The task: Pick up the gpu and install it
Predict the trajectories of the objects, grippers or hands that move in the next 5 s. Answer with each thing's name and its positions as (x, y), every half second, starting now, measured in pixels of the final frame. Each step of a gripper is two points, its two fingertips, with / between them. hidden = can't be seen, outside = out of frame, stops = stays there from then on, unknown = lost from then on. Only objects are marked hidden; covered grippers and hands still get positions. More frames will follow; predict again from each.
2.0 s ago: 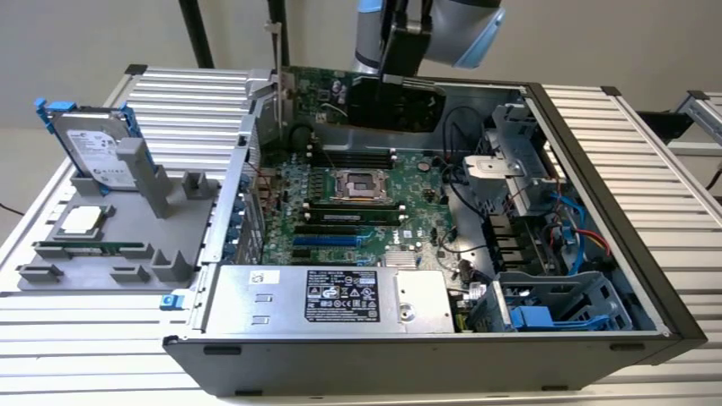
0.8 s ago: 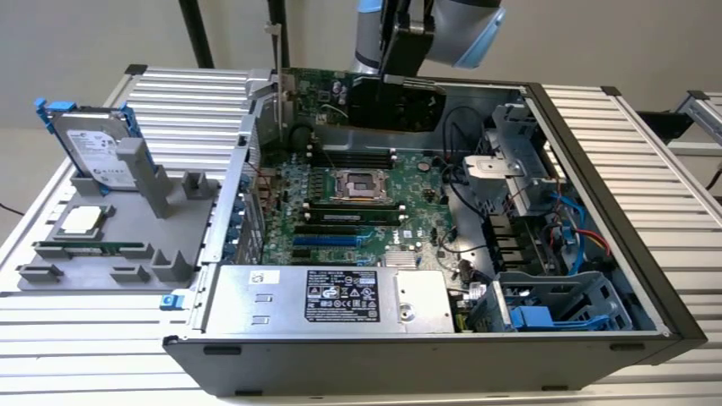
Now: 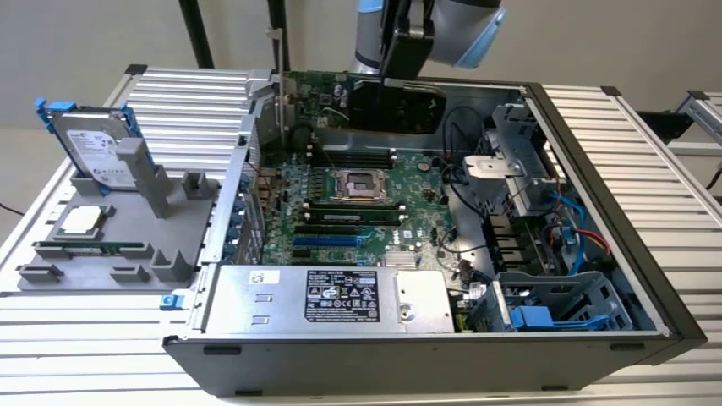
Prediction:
green graphics card with black cooler: (363, 103) (365, 107) (366, 111) (367, 113) (367, 114) (367, 115) (367, 117) (367, 118) stops
gripper: (387, 98)/(387, 98) (389, 103)/(389, 103) (389, 107)/(389, 107) (389, 109)/(389, 109) (389, 110)/(389, 110) (389, 111)/(389, 111) (389, 113)/(389, 113) (390, 115)/(390, 115) stops

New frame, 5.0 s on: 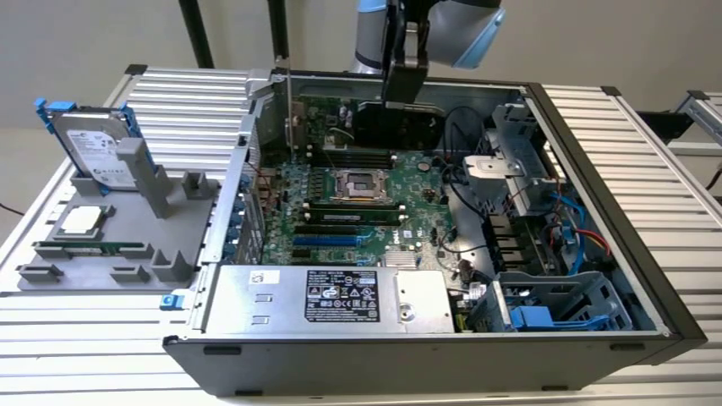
green graphics card with black cooler: (367, 123) (367, 124) (366, 125) (365, 126) (365, 127) (365, 129) (365, 132) (365, 134) (365, 136) stops
gripper: (389, 119)/(389, 119) (389, 120)/(389, 120) (389, 120)/(389, 120) (389, 122)/(389, 122) (388, 124)/(388, 124) (388, 126)/(388, 126) (388, 128)/(388, 128) (387, 130)/(387, 130) (387, 132)/(387, 132) stops

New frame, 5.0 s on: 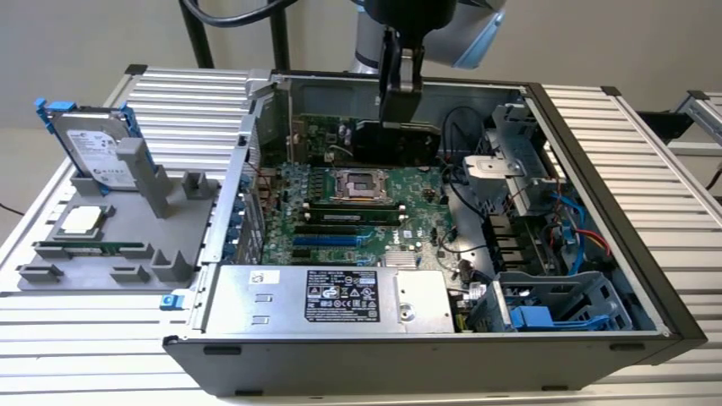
green graphics card with black cooler: (364, 140) (364, 142) (364, 144) (364, 146) (364, 148) (364, 150) stops
gripper: (387, 137)/(387, 137) (386, 139)/(386, 139) (386, 141)/(386, 141) (386, 143)/(386, 143) (386, 145)/(386, 145) (385, 147)/(385, 147) stops

